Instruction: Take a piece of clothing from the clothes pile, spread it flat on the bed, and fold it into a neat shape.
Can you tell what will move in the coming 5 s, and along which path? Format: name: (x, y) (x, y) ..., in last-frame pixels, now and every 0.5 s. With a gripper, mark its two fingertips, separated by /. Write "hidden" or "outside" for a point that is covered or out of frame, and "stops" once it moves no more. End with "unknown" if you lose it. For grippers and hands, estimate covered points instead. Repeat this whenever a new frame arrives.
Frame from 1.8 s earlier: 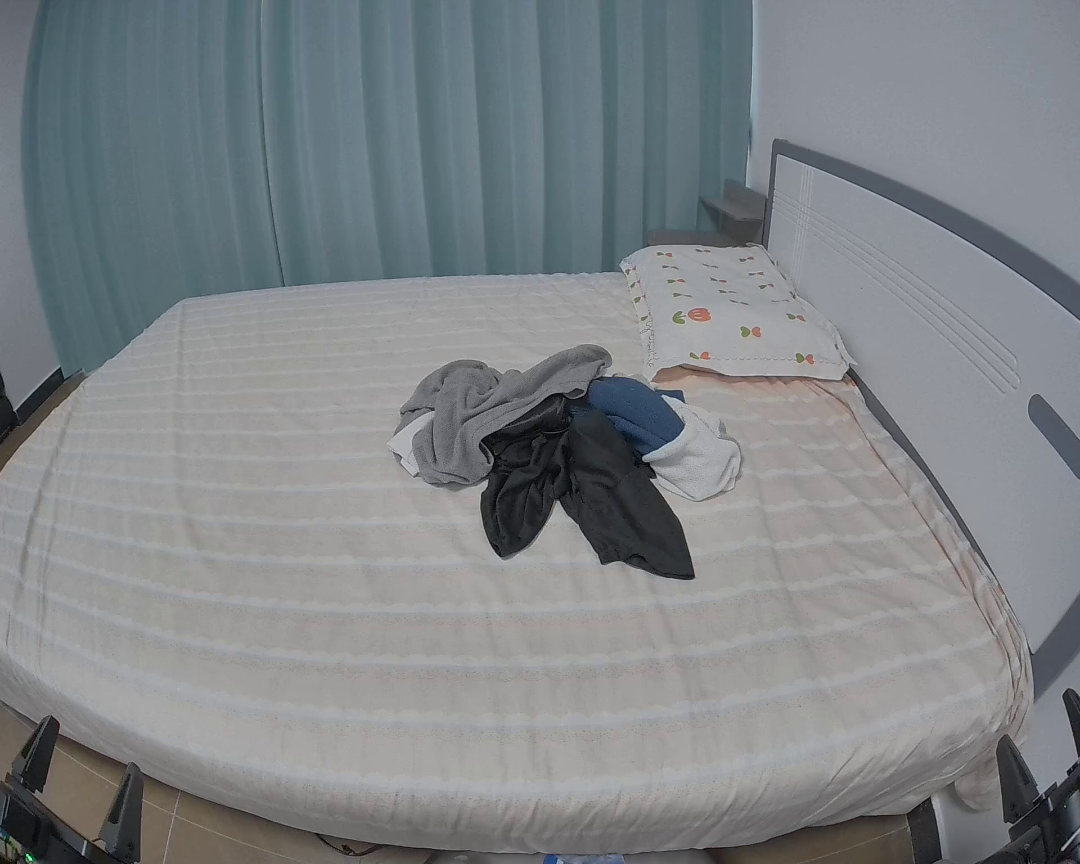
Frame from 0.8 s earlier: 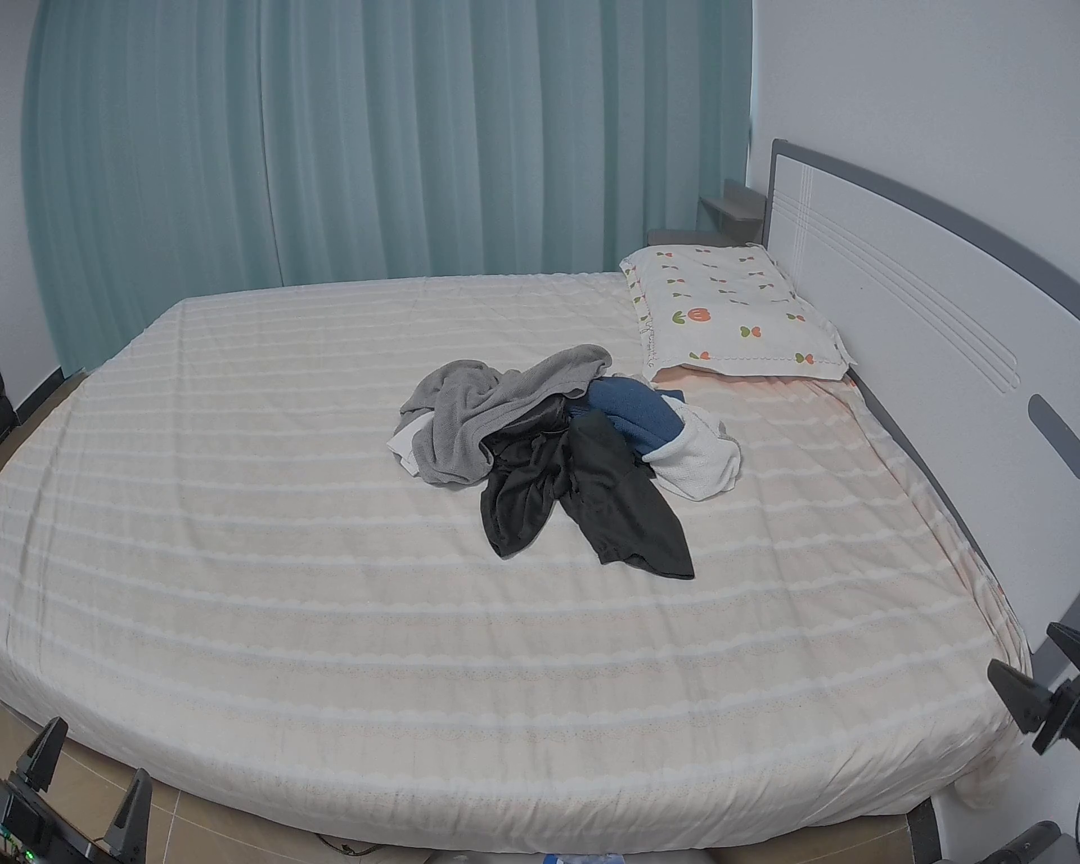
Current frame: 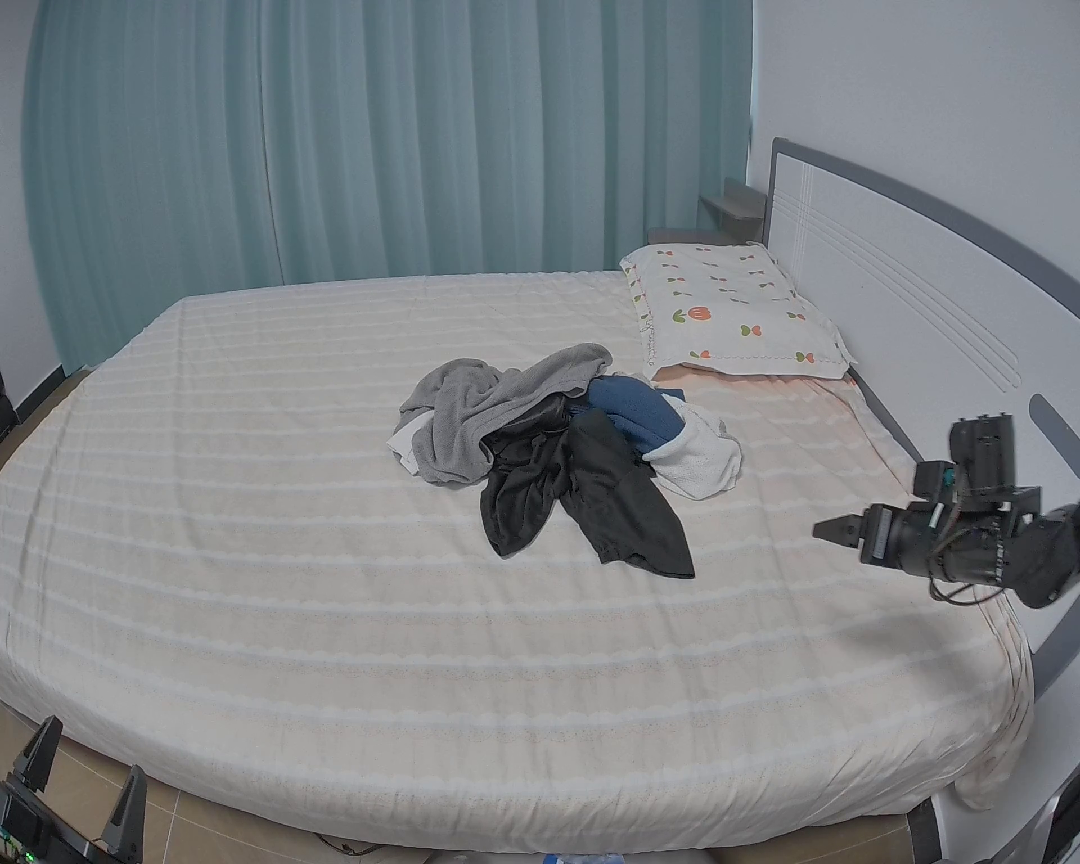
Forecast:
black T-shirt: (582, 489) (582, 489) (582, 489) (582, 489) (583, 489) (589, 487) (606, 501) (629, 512) (659, 517) (703, 506) (714, 503)
robot's left gripper: (59, 721)/(138, 769) (58, 720)/(136, 768) (58, 720)/(137, 768) (57, 721)/(136, 767) (57, 720)/(136, 767) (57, 720)/(136, 767) (56, 720)/(134, 765) outside/(27, 666) (125, 582)/(199, 629) (336, 615)/(427, 663) (453, 655)/(542, 694)
robot's right gripper: (803, 517)/(867, 533) (708, 521)/(771, 540) (660, 526)/(721, 544) (644, 528)/(697, 543) (665, 546)/(669, 547) (685, 531)/(689, 533) (701, 522)/(705, 525) (746, 488)/(750, 491) (794, 384)/(797, 389) (855, 311)/(857, 317) (859, 301)/(861, 307)

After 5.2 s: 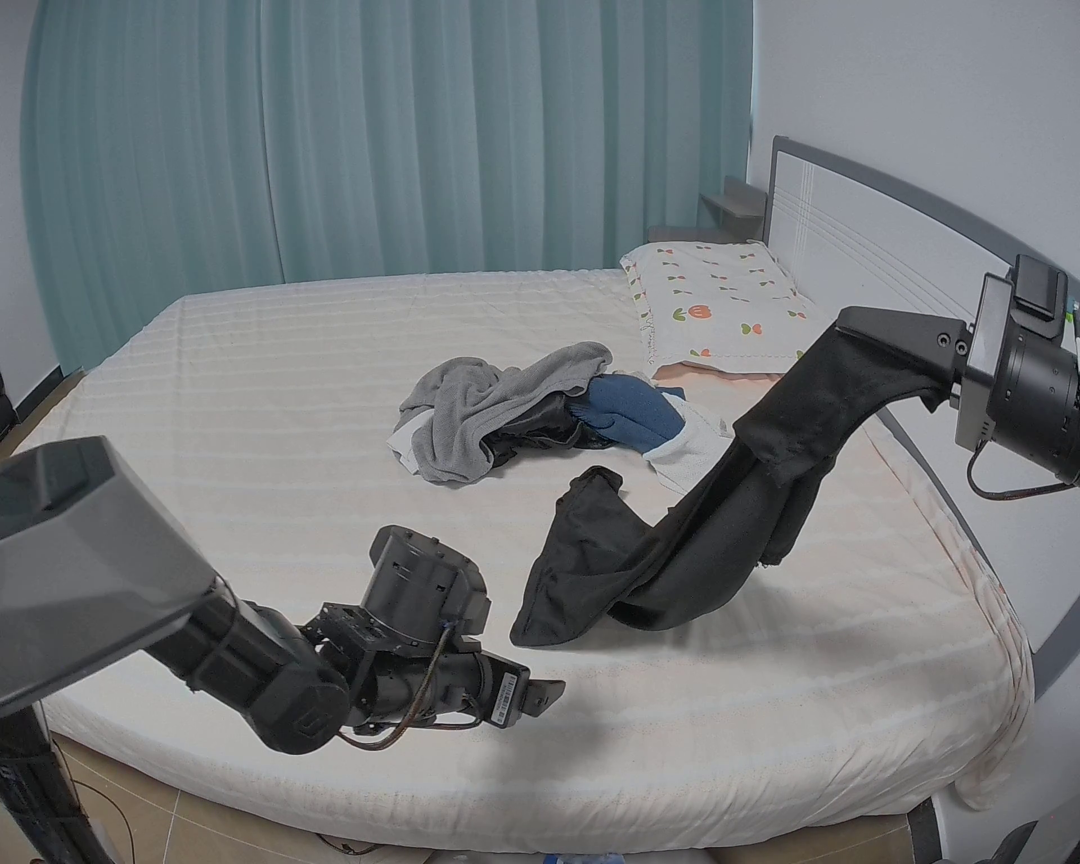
black T-shirt: (714, 503) (710, 483) (708, 493) (688, 517) (636, 530) (579, 539) (585, 599) (586, 589) (595, 575) (604, 560) (600, 554)
robot's left gripper: (472, 648)/(560, 681) (505, 639)/(587, 662) (531, 621)/(548, 622) (508, 567)/(513, 565) (447, 402)/(452, 398) (448, 434)/(452, 428) (444, 531)/(448, 526) (442, 540)/(446, 535) (415, 509)/(419, 504) (396, 489)/(399, 484) (374, 464)/(377, 458)
robot's right gripper: (850, 300)/(852, 306) (834, 277)/(836, 284) (825, 291)/(827, 297) (801, 348)/(803, 353) (768, 238)/(771, 244) (747, 372)/(750, 376) (737, 445)/(740, 448) (732, 461)/(735, 465) (734, 459)/(737, 462) (749, 422)/(752, 426) (764, 392)/(766, 397)

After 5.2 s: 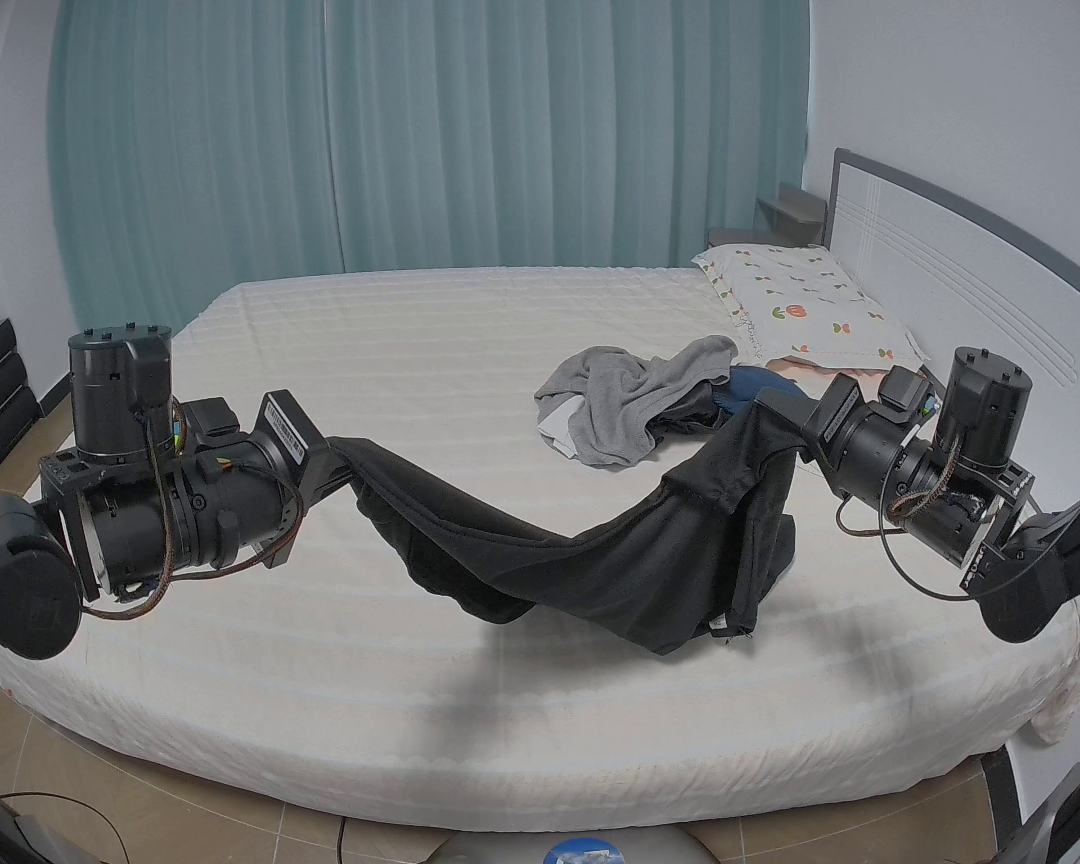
black T-shirt: (597, 552) (594, 550) (594, 554) (595, 558) (596, 564) (594, 559) (591, 508) (596, 425) (608, 400) (623, 467) (612, 532)
robot's left gripper: (369, 458)/(372, 452) (357, 447)/(359, 441) (357, 448)/(360, 442) (357, 453)/(360, 447) (363, 463)/(366, 458) (364, 463)/(367, 457) (330, 416)/(332, 410) (259, 295)/(262, 288) (316, 275)/(319, 268) (377, 347)/(380, 342) (413, 389)/(416, 385)
robot's right gripper: (770, 384)/(772, 388) (778, 377)/(780, 382) (778, 378)/(780, 383) (776, 384)/(778, 389) (781, 405)/(783, 409) (800, 396)/(802, 400) (832, 353)/(834, 358) (914, 135)/(916, 142) (913, 66)/(916, 73) (834, 161)/(837, 166) (788, 291)/(792, 294)

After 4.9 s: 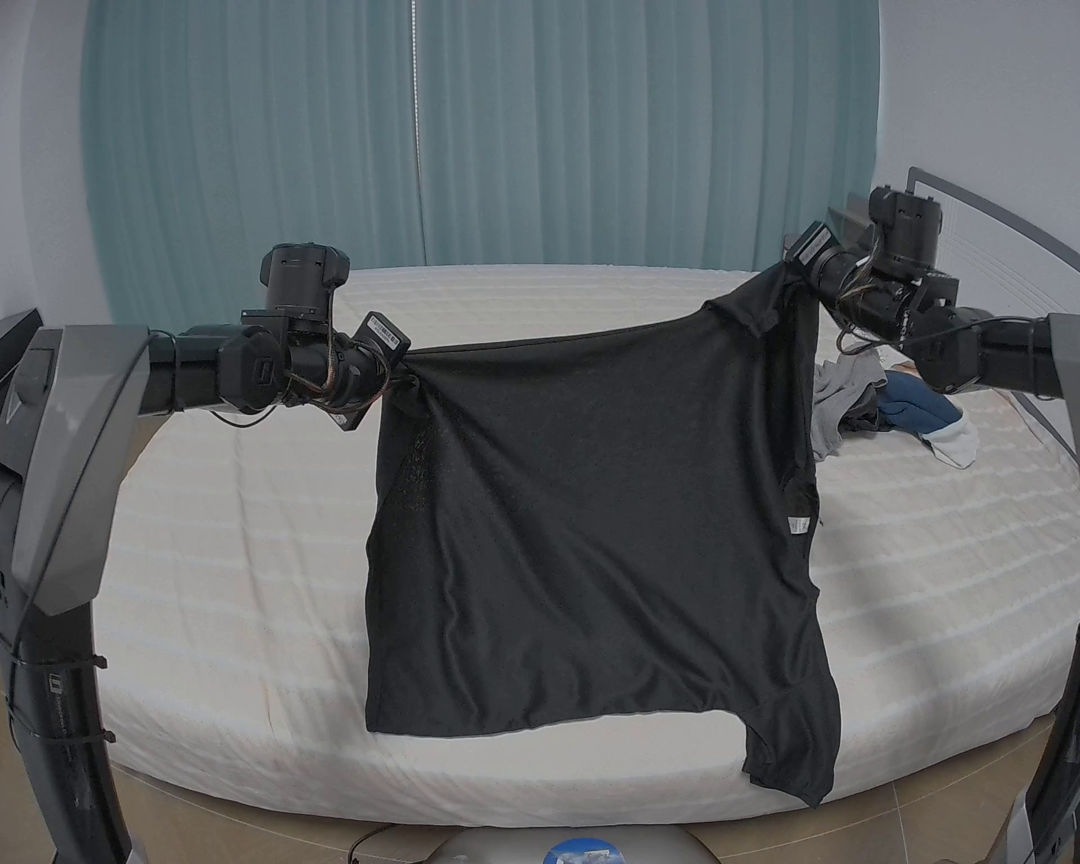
black T-shirt: (613, 525) (612, 559) (611, 592) (611, 620) (611, 621) (611, 621) (610, 620) (607, 616) stops
robot's left gripper: (408, 381)/(411, 377) (430, 437)/(433, 434) (410, 507)/(456, 453) (397, 515)/(442, 463) (397, 501)/(441, 449) (415, 507)/(465, 462) (444, 494)/(456, 484) (415, 466)/(418, 464) (397, 461)/(399, 458) (392, 449)/(394, 446) (367, 483)/(412, 438)
robot's right gripper: (794, 267)/(797, 271) (764, 365)/(767, 369) (745, 412)/(789, 455) (769, 445)/(812, 488) (808, 425)/(841, 477) (809, 450)/(843, 502) (800, 454)/(835, 506) (779, 461)/(815, 510) (774, 446)/(776, 449) (766, 421)/(769, 424) (753, 452)/(792, 491)

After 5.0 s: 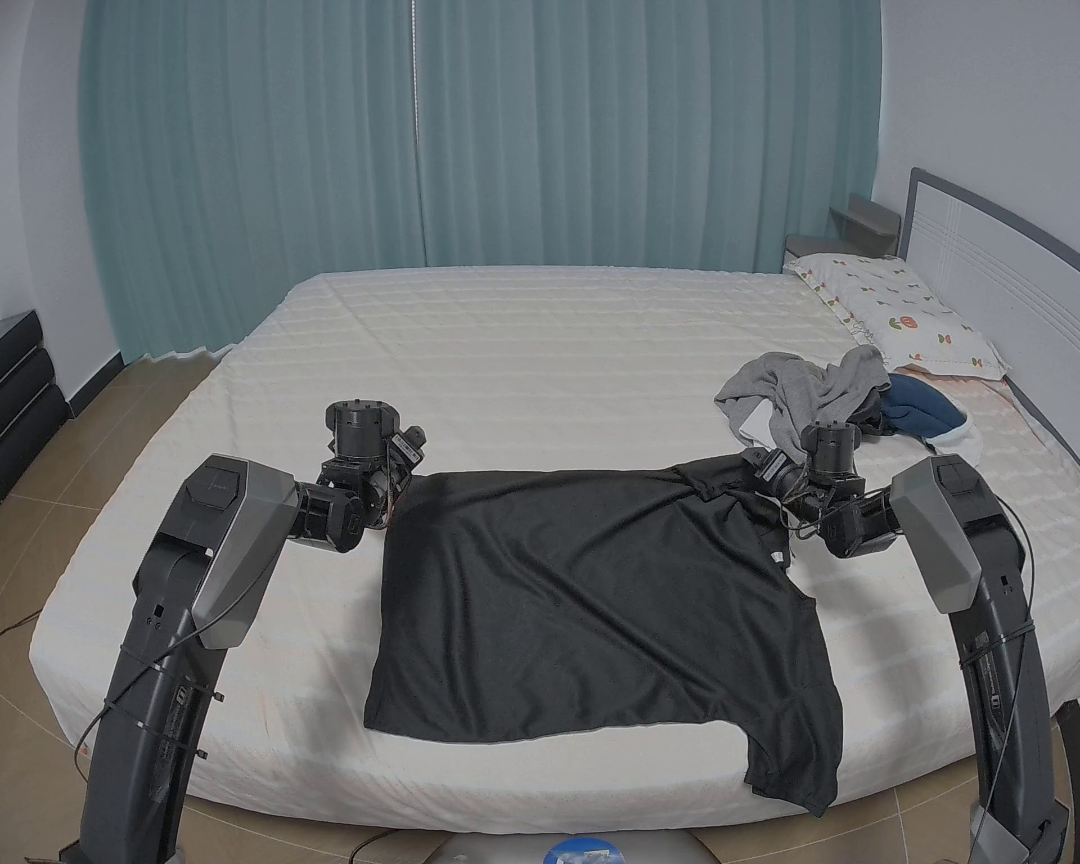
black T-shirt: (606, 609) (606, 609) (606, 609) (606, 602) (602, 590) (591, 591) (579, 596) stops
robot's left gripper: (367, 483)/(412, 438) (344, 523)/(392, 476) (337, 578)/(388, 523) (363, 644)/(406, 577) (369, 655)/(411, 586) (369, 663)/(414, 596) (335, 713)/(390, 660) (337, 714)/(390, 662) (353, 694)/(365, 683) (348, 699)/(350, 696) (345, 699)/(348, 696)
robot's right gripper: (753, 452)/(792, 491) (790, 460)/(829, 506) (810, 547)/(851, 592) (816, 583)/(855, 624) (812, 589)/(851, 631) (804, 599)/(845, 638) (795, 611)/(837, 648) (794, 617)/(836, 654) (785, 631)/(829, 666) (770, 630)/(813, 666) (785, 654)/(789, 658)

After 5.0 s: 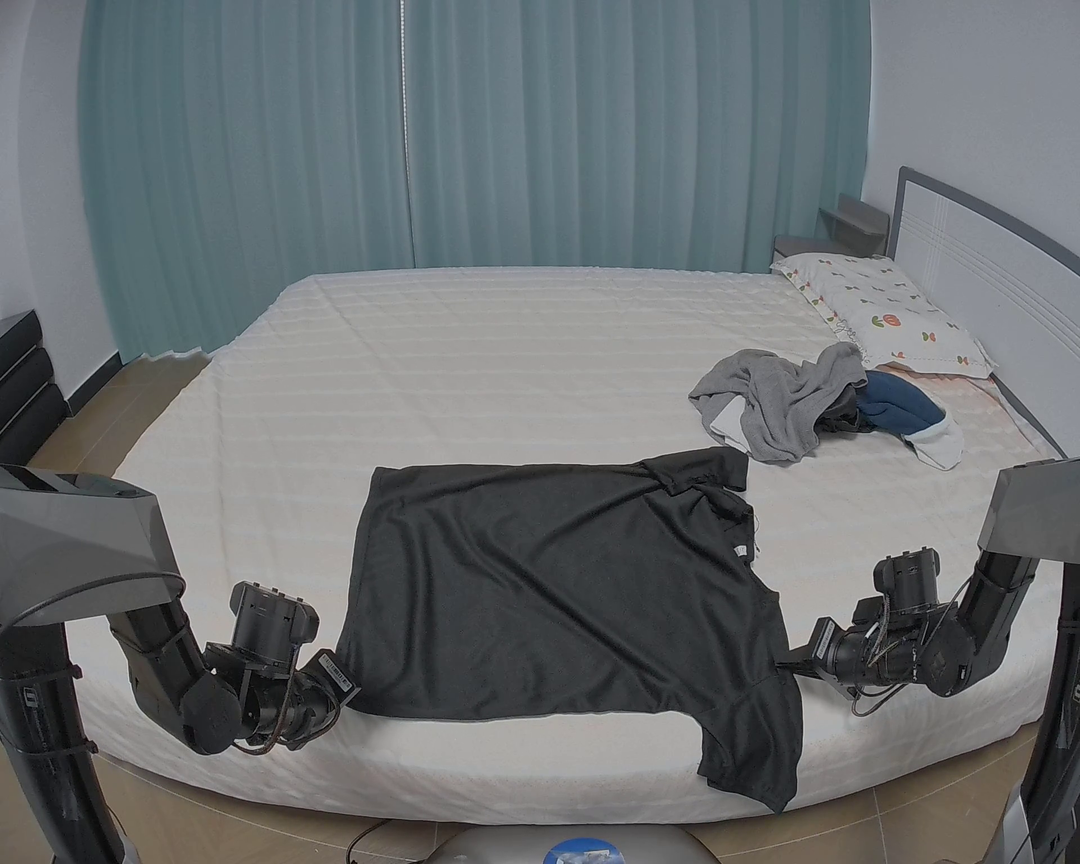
black T-shirt: (572, 599) (575, 601) (584, 609) (582, 614) (577, 619) (577, 619) (580, 620) (583, 625) (580, 628) (579, 628) (595, 633)
robot's left gripper: (345, 699)/(348, 696) (331, 704)/(334, 702) (298, 733)/(302, 731) (286, 725)/(290, 723) (291, 724)/(294, 722) (292, 725)/(295, 724) (294, 726)/(297, 724) (296, 730)/(299, 728) (270, 731)/(329, 690) (273, 688)/(317, 628) (272, 680)/(313, 617)
robot's right gripper: (785, 654)/(789, 658) (821, 649)/(823, 651) (852, 658)/(855, 659) (858, 662)/(861, 663) (817, 658)/(861, 678) (784, 696)/(822, 706) (819, 714)/(822, 714) (830, 726)/(843, 726) (807, 678)/(854, 700) (819, 613)/(858, 653) (821, 602)/(858, 643)

